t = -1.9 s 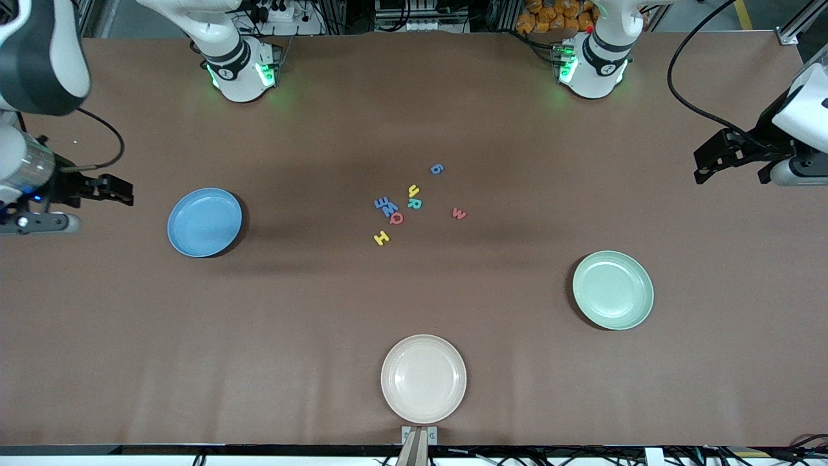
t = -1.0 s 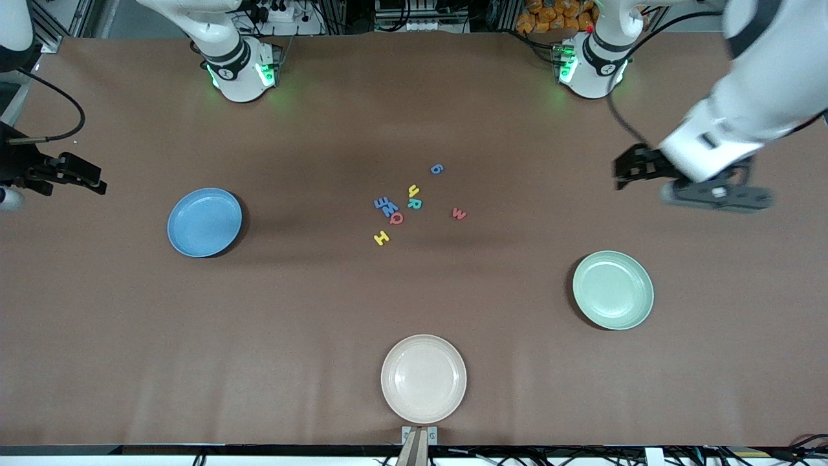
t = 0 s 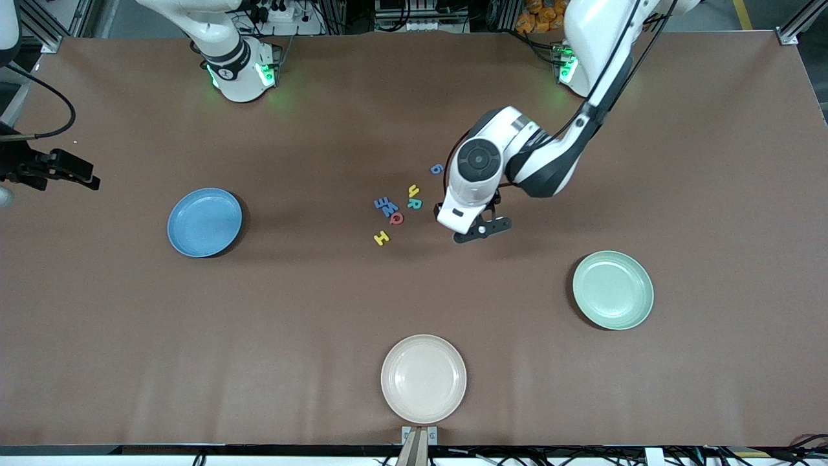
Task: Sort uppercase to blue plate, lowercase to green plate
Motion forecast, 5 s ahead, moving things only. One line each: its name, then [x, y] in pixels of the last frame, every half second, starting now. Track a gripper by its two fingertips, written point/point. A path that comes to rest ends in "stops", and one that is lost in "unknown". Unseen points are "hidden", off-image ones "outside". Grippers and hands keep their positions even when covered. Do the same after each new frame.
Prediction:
robot's left gripper: [448, 218]/[481, 207] [441, 226]/[468, 209] [449, 231]/[471, 210] [452, 232]/[470, 211] [449, 229]/[464, 210] [453, 225]/[460, 216] [479, 244]/[486, 238] [562, 270]/[572, 266] [615, 274]/[625, 273] [610, 273]/[641, 274] [569, 250]/[608, 255]
robot's right gripper: [50, 186]/[98, 186] [88, 188]/[134, 189] [202, 202]/[242, 207] [280, 205]/[315, 210] [320, 218]/[354, 215] [352, 228]/[383, 218] [358, 239]/[385, 227] [363, 244]/[387, 232] [368, 246]/[390, 233] stops

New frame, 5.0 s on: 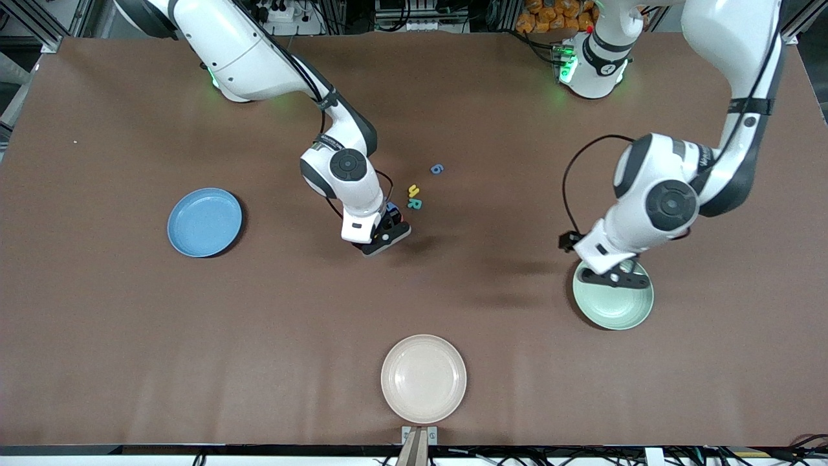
robot's left gripper: [567, 249]/[606, 253] [499, 196]/[536, 207] [474, 162]/[503, 180] [457, 160]/[483, 181] [440, 151]/[463, 173] [432, 149]/[453, 171] [429, 157]/[448, 178] [427, 158]/[445, 177] [429, 162]/[443, 176] [434, 170]/[440, 176] [477, 203]/[485, 208]
robot's right gripper: [373, 248]/[389, 238] [374, 248]/[390, 237] [374, 248]/[390, 236] [370, 249]/[385, 238] [372, 248]/[383, 240] [356, 255]/[366, 249] [296, 267]/[306, 259] [213, 261]/[223, 253] [213, 236]/[222, 228] [214, 233]/[230, 222] [224, 234]/[249, 221]

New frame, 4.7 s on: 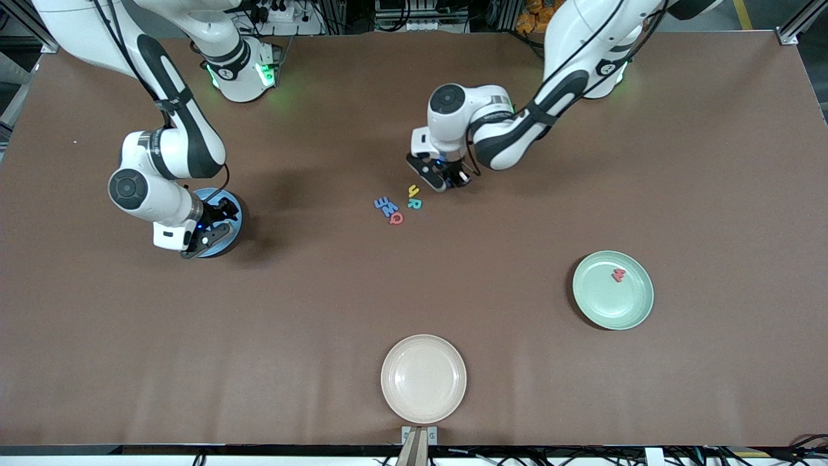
robot's left gripper: [445, 178]/[452, 184] [514, 226]/[523, 230] [604, 263]/[615, 267] [646, 279]/[658, 281] [627, 286]/[644, 289] [628, 283]/[659, 289] [645, 259]/[683, 265] [690, 222]/[746, 225] [710, 210]/[768, 211] [699, 210]/[756, 212] [687, 209]/[742, 213]
robot's right gripper: [211, 234]/[233, 219] [256, 228]/[281, 217] [317, 211]/[344, 206] [361, 216]/[386, 213] [384, 227]/[409, 223] [383, 232]/[405, 227] [383, 232]/[403, 227] [384, 230]/[405, 225] [384, 224]/[405, 220] stops

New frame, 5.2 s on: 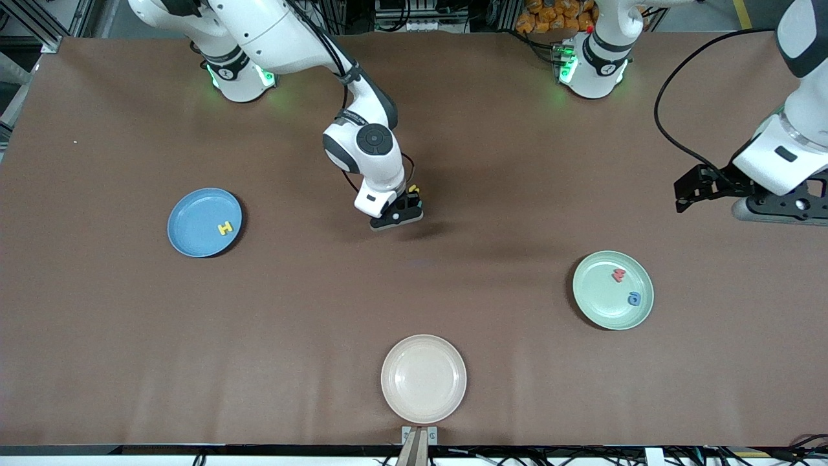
robot's left gripper: [680, 209]/[735, 213] [630, 212]/[682, 220] [586, 215]/[633, 226] [529, 209]/[571, 225] [464, 205]/[500, 225] [404, 193]/[430, 218] [379, 190]/[396, 216] [369, 181]/[383, 206] [365, 188]/[377, 211] [366, 193]/[376, 212] [368, 195]/[377, 212]
robot's right gripper: [390, 221]/[403, 218] [384, 228]/[398, 225] [359, 251]/[372, 247] [302, 265]/[316, 259] [226, 251]/[238, 245] [186, 224]/[198, 218] [182, 222]/[206, 209] [193, 232]/[221, 220] [207, 240]/[237, 231] stops

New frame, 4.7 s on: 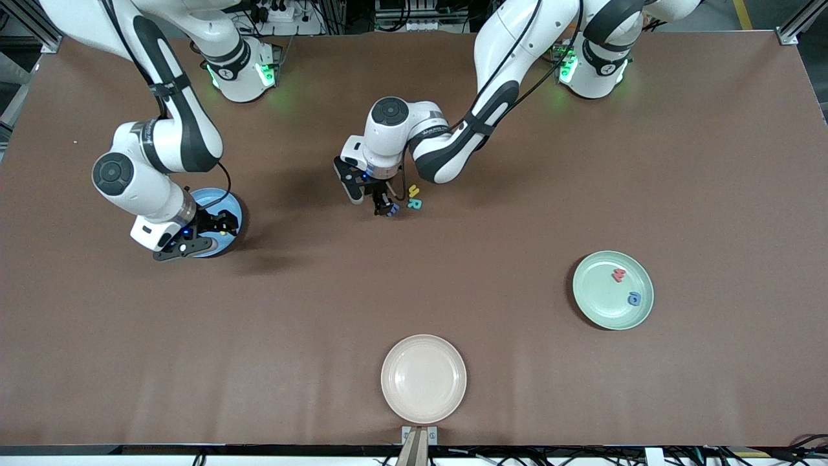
robot's left gripper: [366, 194]/[376, 212] [370, 196]/[378, 212] [371, 197]/[378, 211] [371, 201]/[375, 209] [371, 203]/[376, 211] [458, 235]/[467, 241] [564, 252]/[575, 254] [607, 264]/[618, 265] [610, 285]/[621, 286] [618, 298]/[653, 300] [614, 274]/[662, 278]
robot's right gripper: [202, 241]/[233, 233] [201, 241]/[232, 233] [200, 241]/[231, 233] [197, 244]/[228, 236] [191, 245]/[223, 237] [200, 244]/[231, 235] [254, 226]/[287, 220] [319, 203]/[351, 199] [354, 206]/[384, 202] [370, 210]/[397, 204] [374, 211]/[399, 204]

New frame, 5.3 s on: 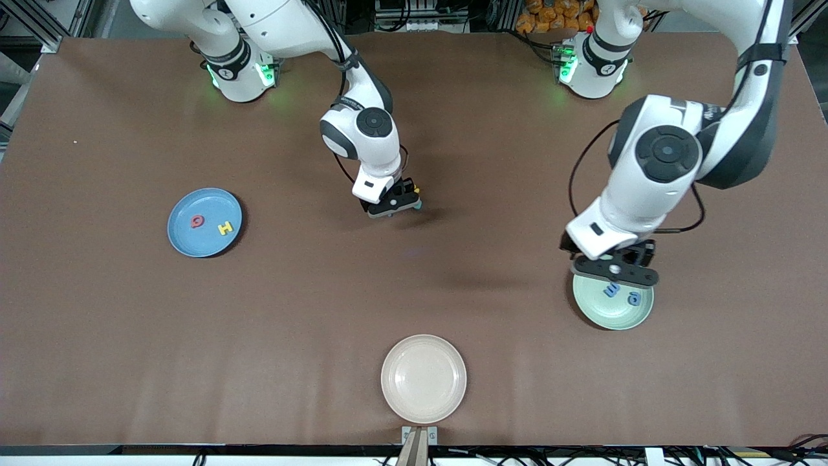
robot's left gripper: [572, 257]/[619, 266] [537, 242]/[581, 255] [511, 231]/[554, 242] [499, 221]/[540, 231] [482, 198]/[519, 209] [438, 178]/[466, 191] [408, 162]/[431, 174] [401, 170]/[421, 181] [403, 175]/[421, 187] [405, 180]/[421, 192] [403, 183]/[418, 194]
robot's right gripper: [377, 213]/[401, 206] [379, 214]/[400, 207] [384, 213]/[398, 208] [382, 215]/[396, 210] [347, 235]/[362, 229] [293, 254]/[308, 246] [238, 254]/[254, 247] [204, 226]/[220, 219] [201, 209]/[215, 203] [200, 211]/[223, 202] [195, 224]/[221, 214]

